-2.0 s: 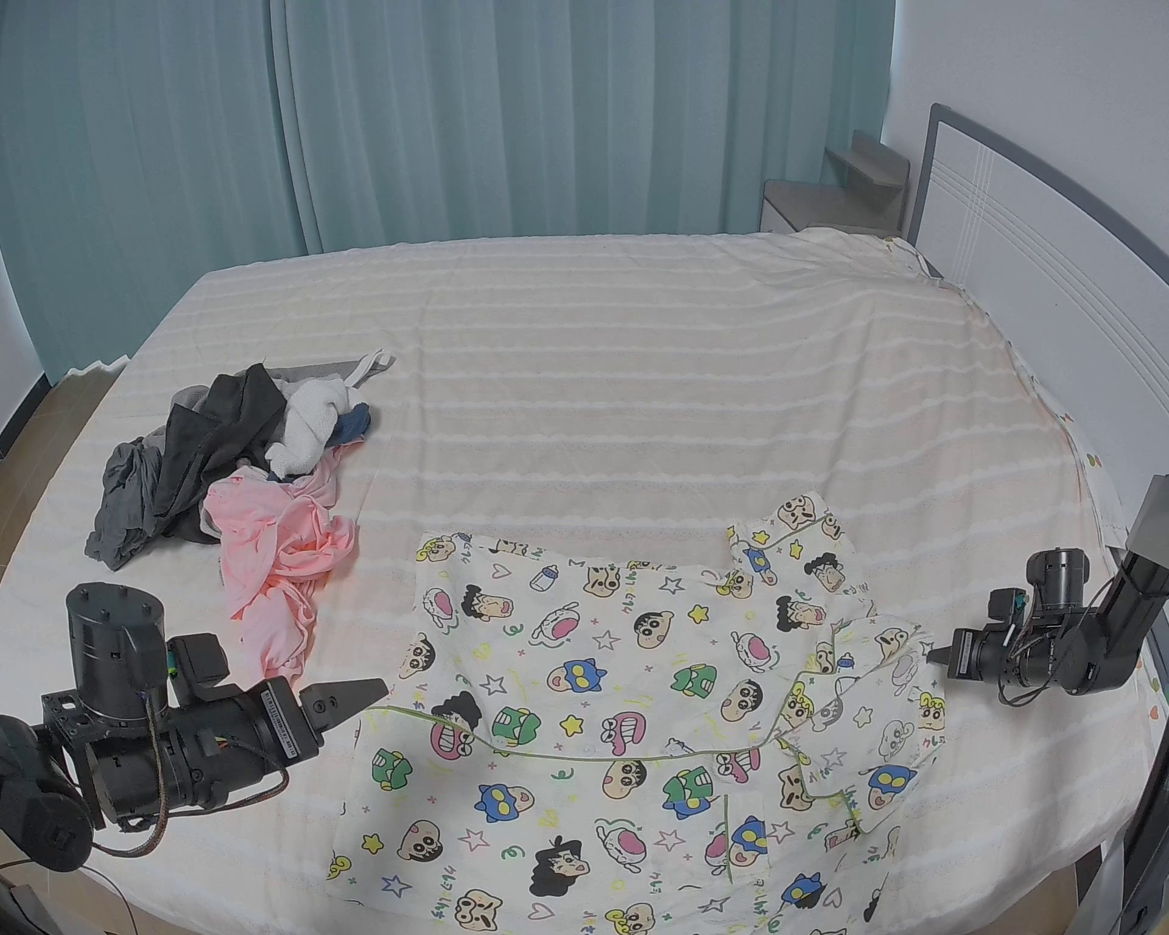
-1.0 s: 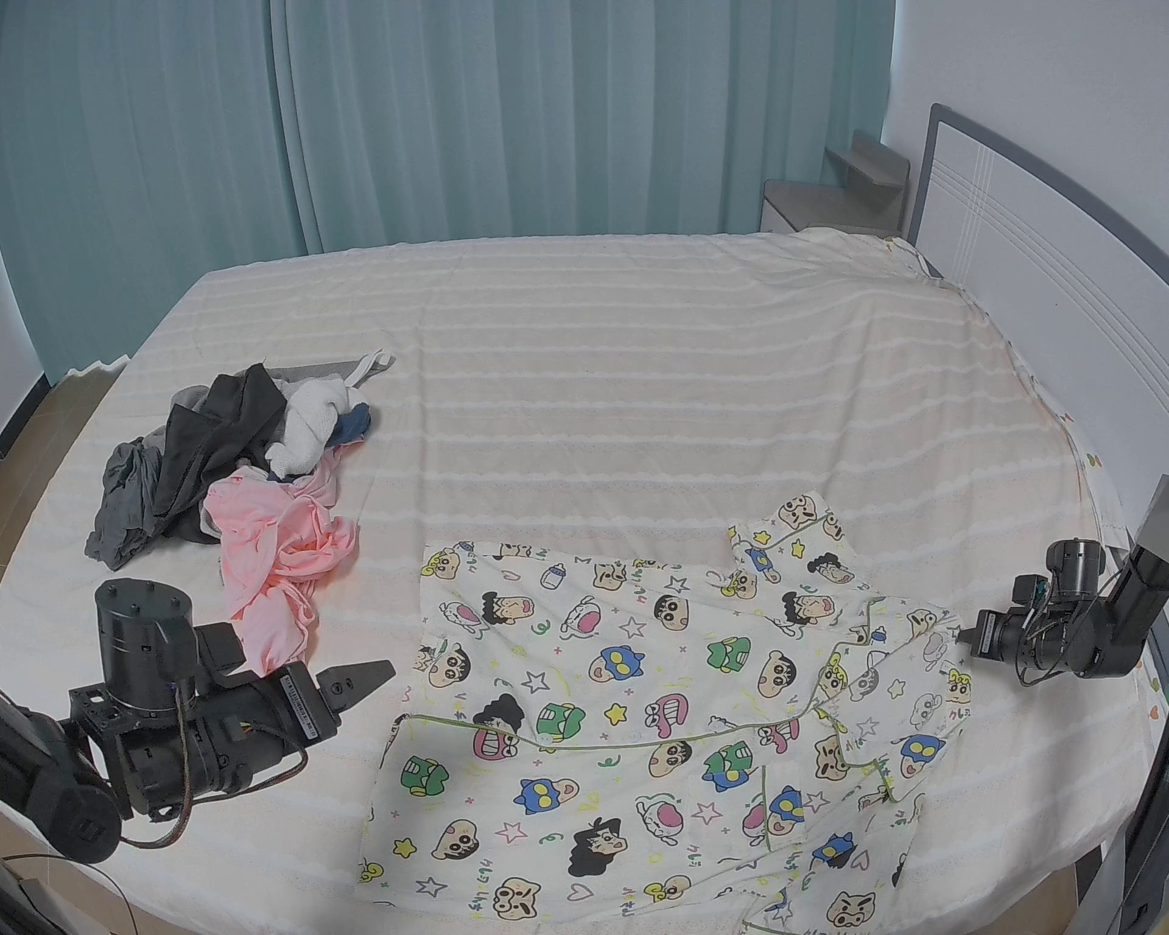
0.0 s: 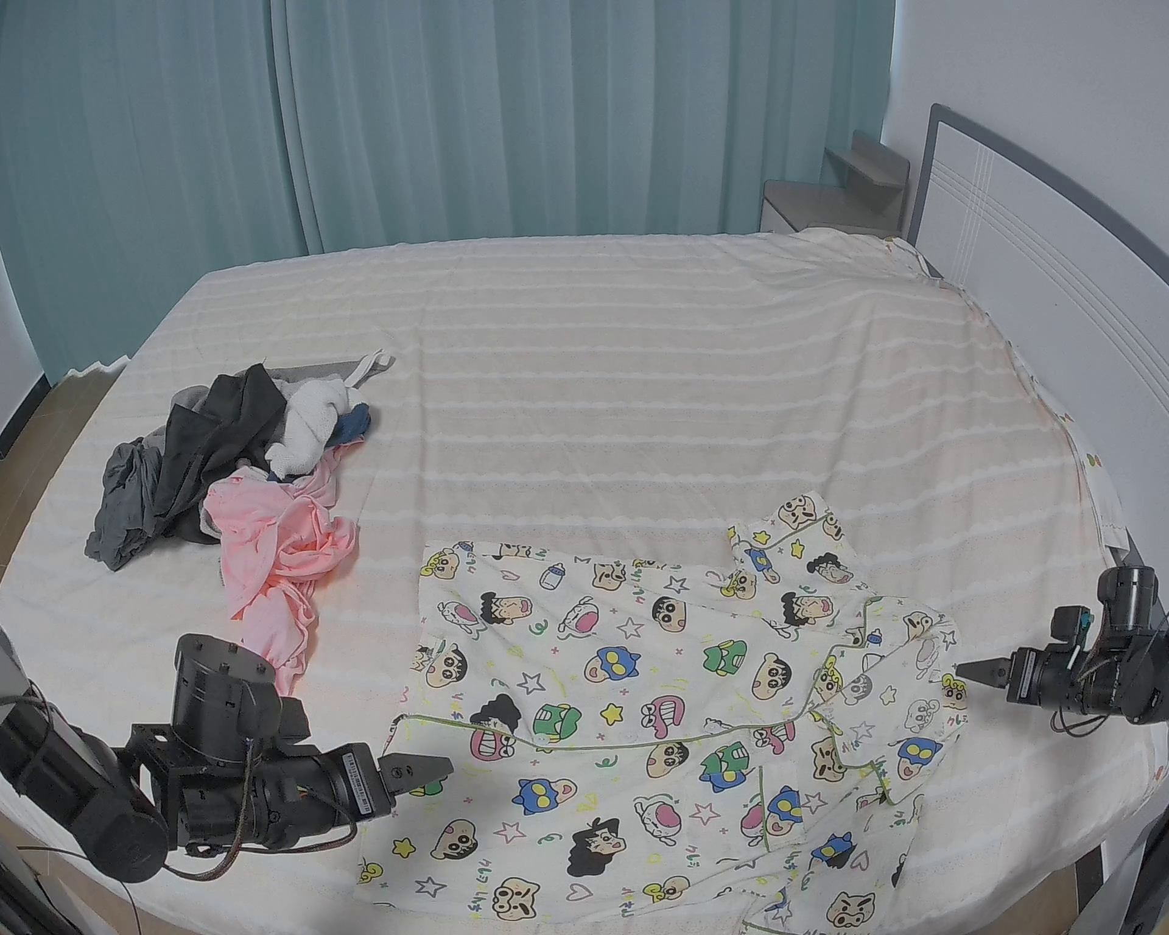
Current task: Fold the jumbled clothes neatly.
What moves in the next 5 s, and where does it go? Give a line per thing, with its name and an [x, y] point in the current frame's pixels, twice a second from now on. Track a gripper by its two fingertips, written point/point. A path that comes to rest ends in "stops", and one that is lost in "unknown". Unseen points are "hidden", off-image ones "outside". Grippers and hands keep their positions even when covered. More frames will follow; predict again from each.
white cartoon-print pajama shirt: [683, 725] [680, 690] [671, 629] [670, 617] stops
robot's left gripper: [368, 794]/[445, 767] [380, 830]/[459, 802] [365, 828]/[440, 800] [356, 830]/[429, 804] stops
robot's right gripper: [960, 663]/[1006, 671] [942, 751]/[990, 742] [895, 792]/[945, 771] [836, 756]/[891, 747] [824, 760]/[879, 750] [838, 761]/[851, 759] [873, 775]/[875, 774] [885, 782]/[888, 781] [850, 776]/[909, 765] [804, 784]/[865, 775] [838, 786]/[841, 785]

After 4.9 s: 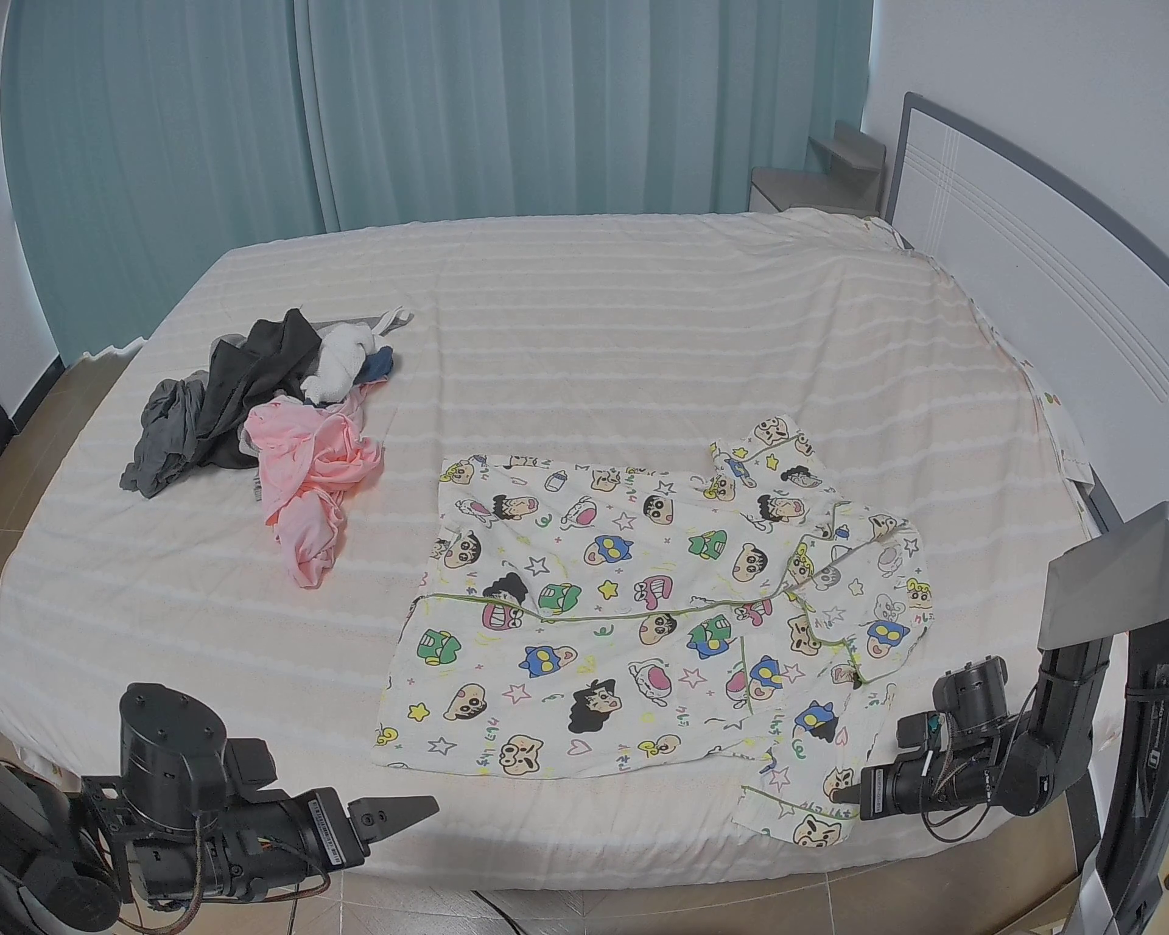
robot's left gripper: [356, 832]/[430, 806] [357, 835]/[432, 810] [367, 838]/[443, 802] [371, 801]/[441, 753] [382, 782]/[447, 732] [400, 767]/[453, 725] [419, 752]/[422, 750] [413, 750]/[416, 748] [413, 747]/[416, 744] [408, 758]/[411, 756] [398, 771]/[401, 769]
robot's right gripper: [834, 785]/[838, 785] [861, 790]/[864, 789] [869, 790]/[871, 789] [867, 782]/[870, 781] [867, 776]/[869, 775] [866, 780]/[869, 779] [867, 779]/[869, 778] [836, 779]/[896, 767] [819, 794]/[878, 783] [848, 795]/[851, 794] [852, 810]/[855, 809]

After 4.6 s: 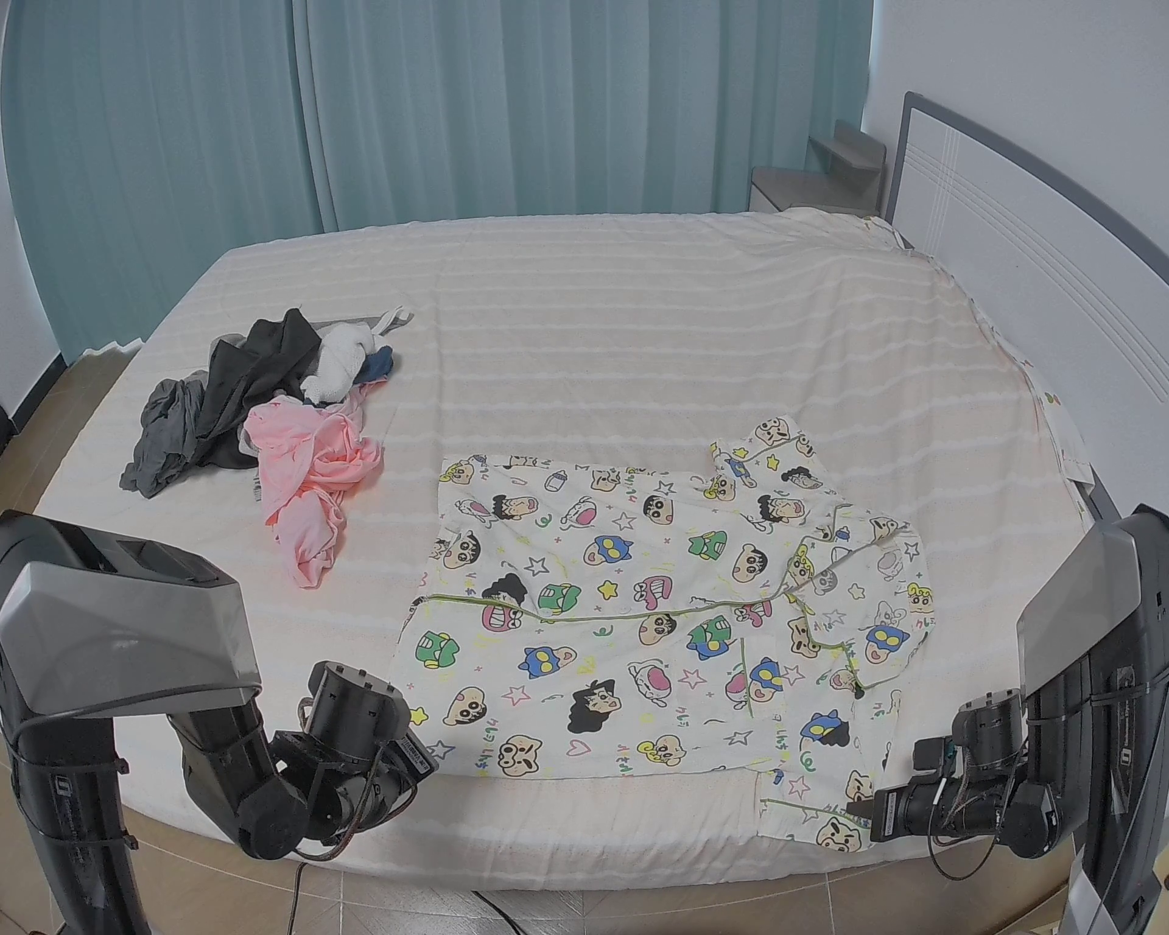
white cartoon-print pajama shirt: [672, 621] [672, 622] [672, 623] [672, 623] [672, 623] [672, 623] [672, 624] [670, 628] [666, 634] [663, 645] [665, 644]
robot's left gripper: [406, 761]/[409, 759] [396, 772]/[399, 770] [379, 767]/[382, 765] [339, 776]/[411, 753] [364, 746]/[430, 722] [385, 740]/[451, 718] [421, 732]/[433, 728] [409, 752]/[413, 751] [404, 782]/[407, 781] [402, 811]/[406, 810] [403, 783]/[406, 783]
robot's right gripper: [849, 799]/[853, 799] [852, 812]/[856, 811] [853, 813]/[856, 812] [852, 813]/[855, 813] [852, 810]/[855, 809] [851, 807]/[854, 806] [851, 805]/[854, 804] [853, 814]/[856, 813] [859, 834]/[862, 833] [864, 863]/[867, 861] [865, 815]/[868, 814]

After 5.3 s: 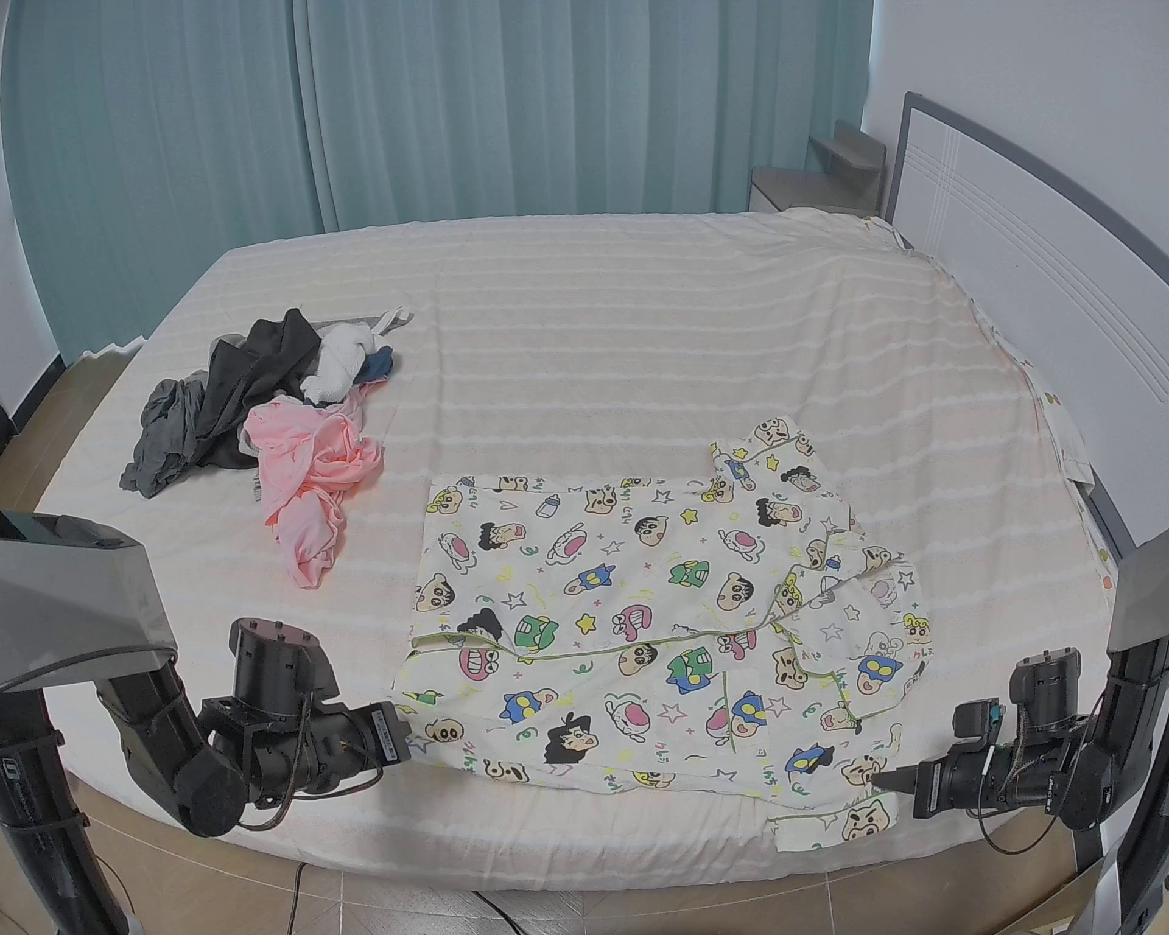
white cartoon-print pajama shirt: [670, 636] [678, 623] [678, 612] [678, 602] [678, 592] stops
robot's left gripper: [402, 727]/[406, 726] [412, 673]/[416, 671] [415, 634]/[418, 633] [434, 618]/[437, 616] [429, 596]/[432, 595] [426, 584]/[429, 582] [430, 594]/[433, 592] [429, 595]/[432, 593] [428, 594]/[430, 592] [429, 596]/[432, 594] [424, 581]/[427, 579]
robot's right gripper: [874, 771]/[878, 770] [877, 692]/[880, 692] [899, 632]/[902, 632] [894, 602]/[897, 602] [895, 585]/[897, 585] [897, 614]/[901, 614] [879, 629]/[929, 636] [850, 646]/[902, 652] [852, 642]/[905, 650] [872, 649]/[875, 649] [883, 595]/[886, 596]

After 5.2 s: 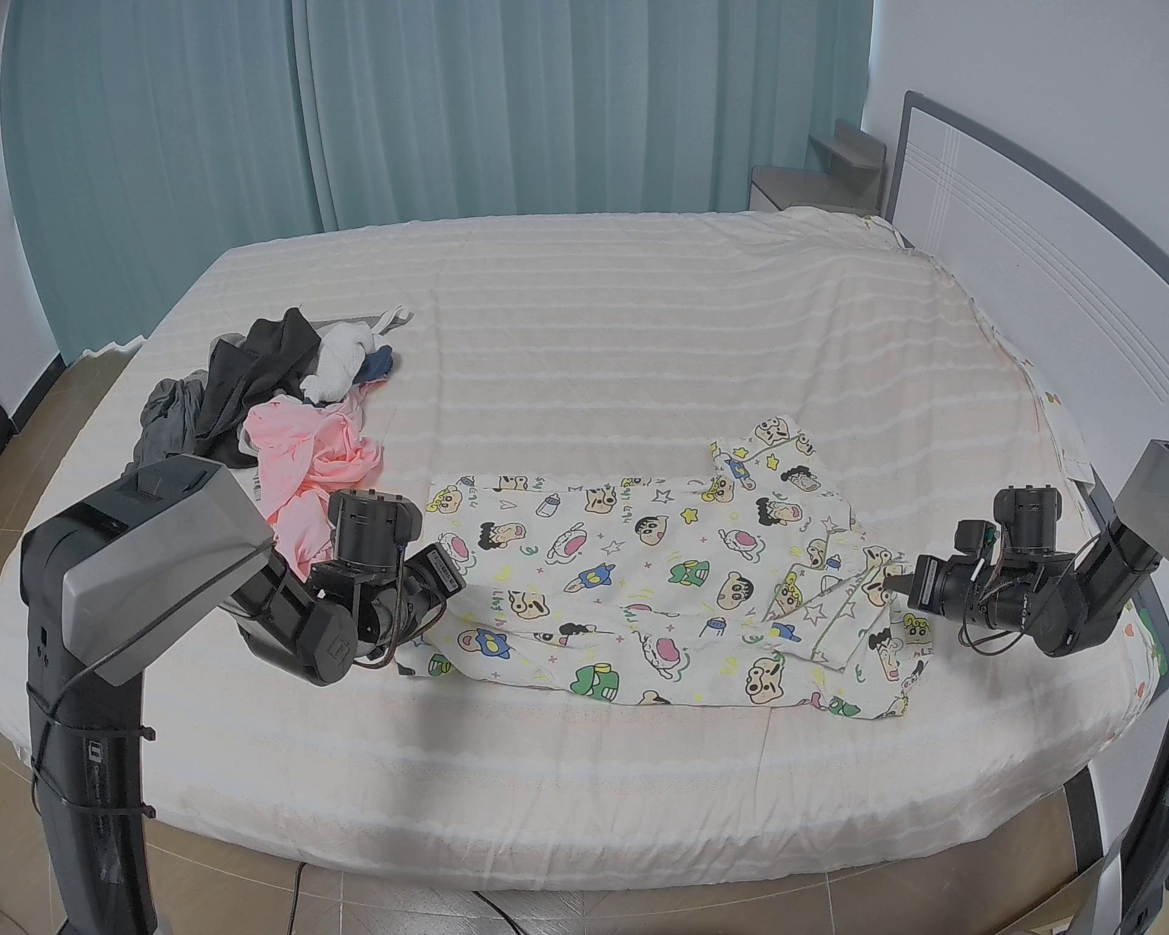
robot's left gripper: [431, 574]/[434, 572] [442, 576]/[445, 574] [410, 597]/[474, 555] [380, 562]/[442, 515] [368, 580]/[430, 532] [364, 591]/[421, 536] [359, 605]/[409, 541] [358, 607]/[406, 541] [356, 614]/[405, 549] stops
robot's right gripper: [886, 573]/[888, 574] [881, 557]/[884, 558] [887, 570]/[890, 571] [891, 600]/[894, 601] [885, 645]/[887, 646] [885, 673]/[889, 675] [861, 659]/[918, 684] [839, 684]/[901, 703] [762, 719]/[841, 726] [745, 696]/[824, 701] [748, 686]/[830, 678]

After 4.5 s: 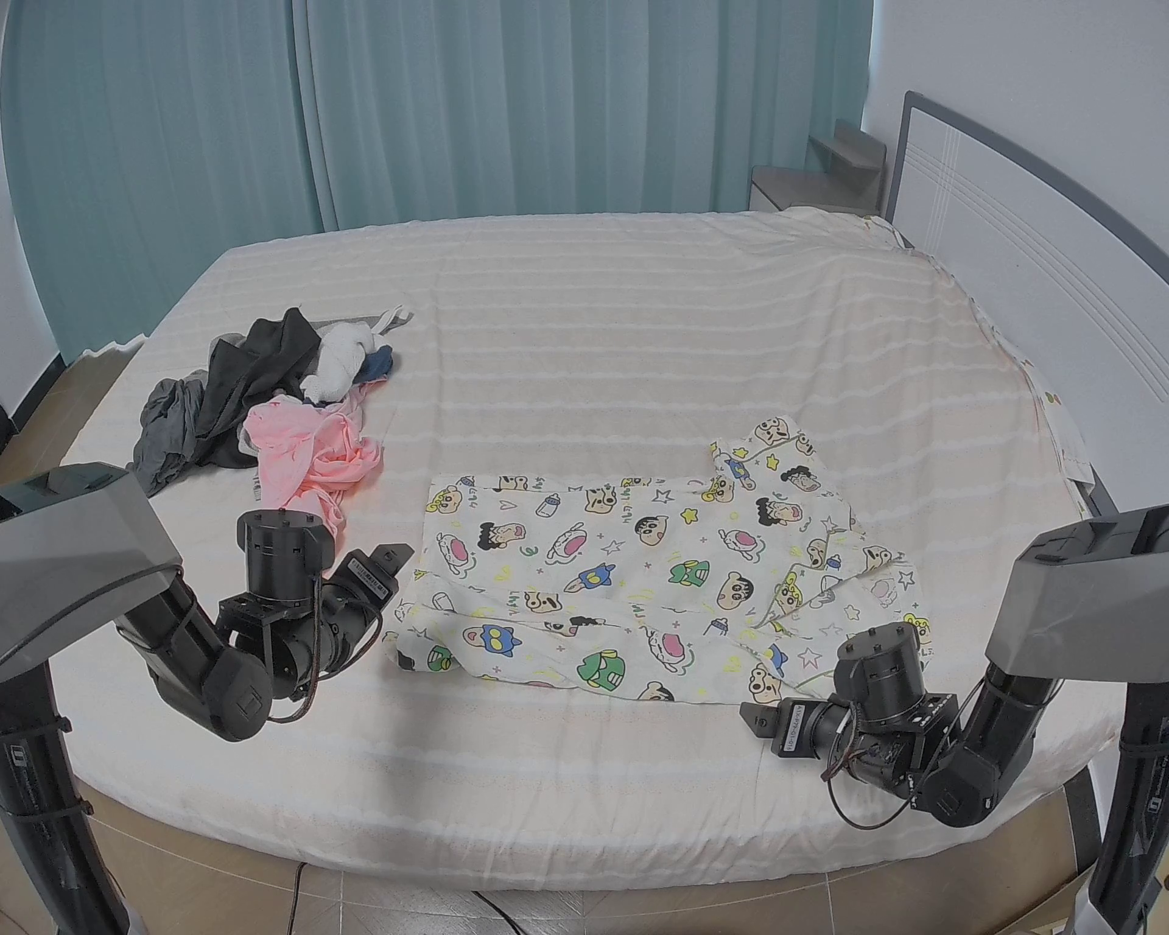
robot's left gripper: [354, 615]/[402, 550] [353, 615]/[401, 550] [353, 616]/[401, 551] [353, 617]/[401, 552] [353, 618]/[401, 553] [353, 620]/[401, 555] [353, 620]/[401, 556] [354, 624]/[402, 560] [356, 626]/[404, 562] [394, 628]/[435, 556] [407, 629]/[456, 563]
robot's right gripper: [745, 696]/[824, 701] [748, 686]/[830, 678] [729, 682]/[814, 671] [750, 711]/[834, 695] [747, 702]/[829, 689] [728, 682]/[810, 671] [715, 669]/[799, 656] [736, 715]/[818, 701] [769, 676]/[847, 672] [815, 651]/[890, 655] [826, 633]/[898, 640]

